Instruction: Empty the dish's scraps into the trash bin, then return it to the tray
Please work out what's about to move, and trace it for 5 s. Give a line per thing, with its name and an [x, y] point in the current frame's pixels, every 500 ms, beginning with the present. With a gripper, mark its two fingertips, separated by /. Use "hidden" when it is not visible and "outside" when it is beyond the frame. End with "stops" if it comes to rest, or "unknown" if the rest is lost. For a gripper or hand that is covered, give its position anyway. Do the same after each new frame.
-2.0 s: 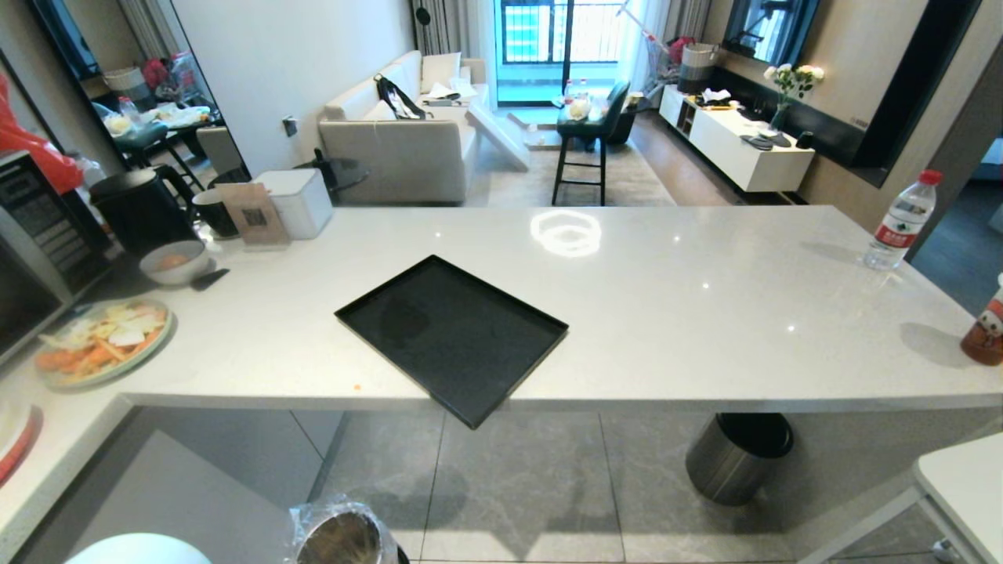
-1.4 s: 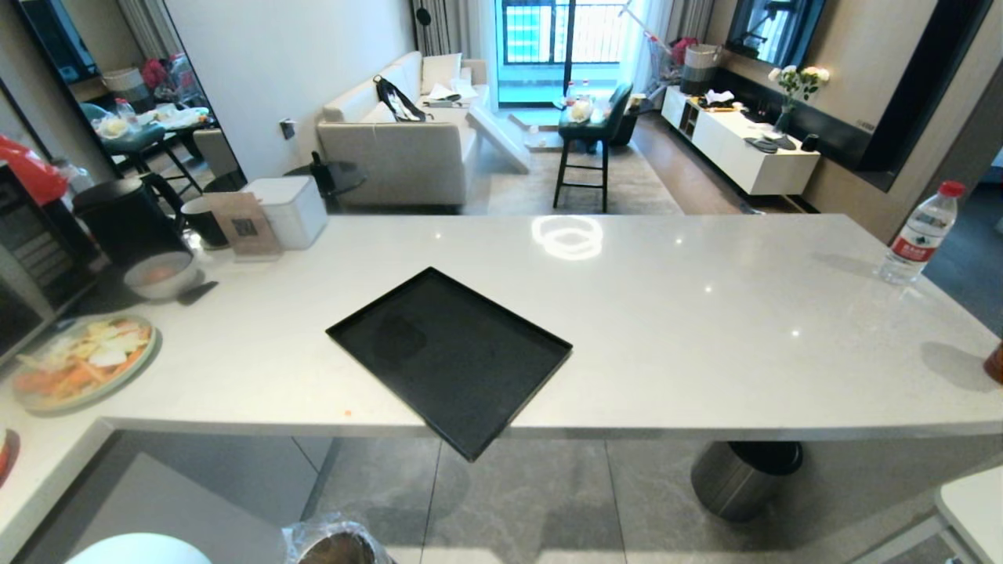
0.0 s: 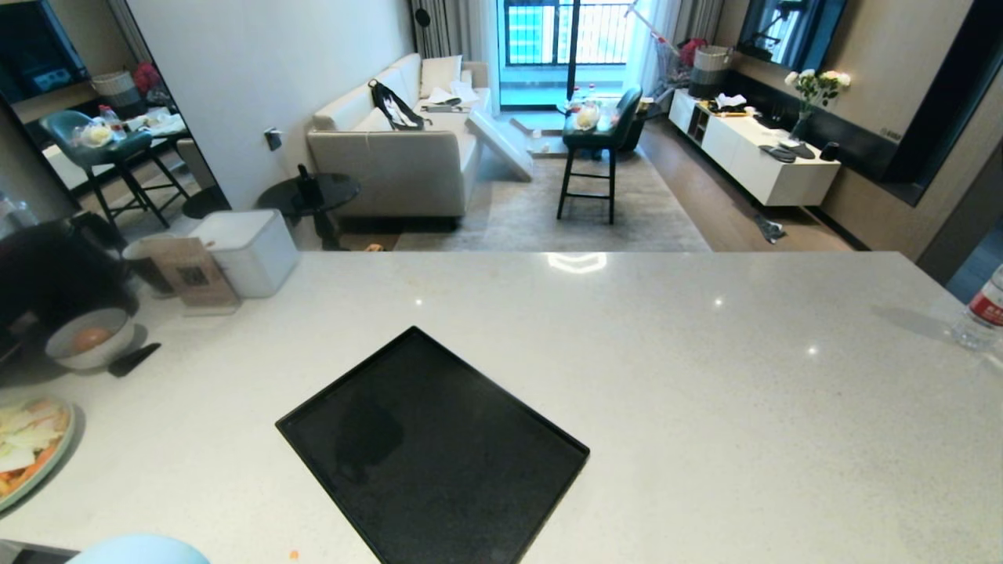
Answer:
light blue bowl: [138, 553] [138, 553] [138, 553] [188, 507] [238, 460] [335, 386] [379, 410] [406, 417] [412, 422] stops
robot's left gripper: outside outside outside [54, 540]/[59, 541] [192, 433]/[196, 434] [306, 368]/[308, 368] [348, 402]/[351, 402] [377, 410]/[380, 410] [382, 416]/[385, 416] [376, 420]/[388, 420] [357, 409]/[404, 408]

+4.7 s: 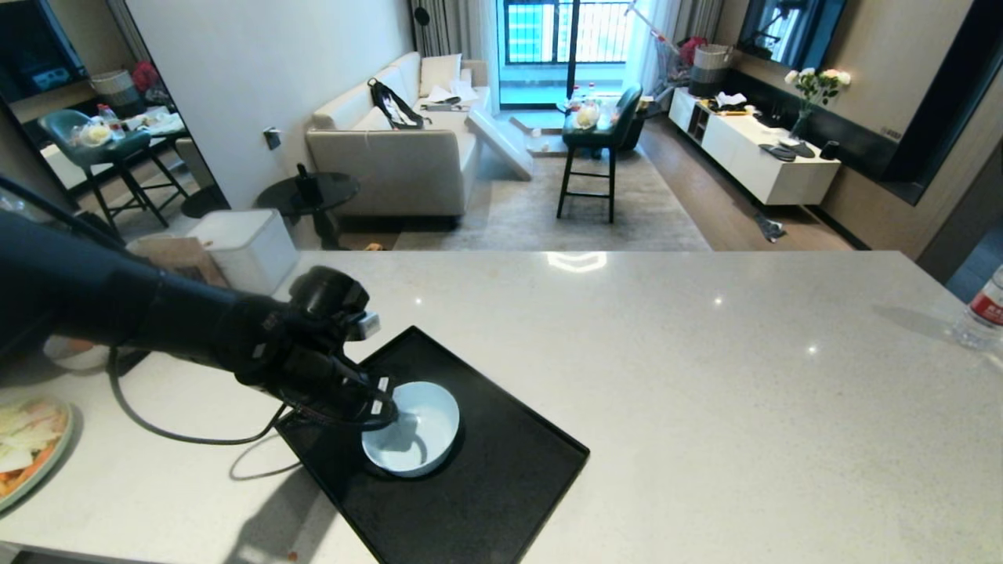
robot's left gripper: [371, 419]/[397, 419] [344, 402]/[399, 400] [273, 396]/[346, 391] [181, 450]/[248, 445] [138, 519]/[140, 519] outside outside outside outside stops

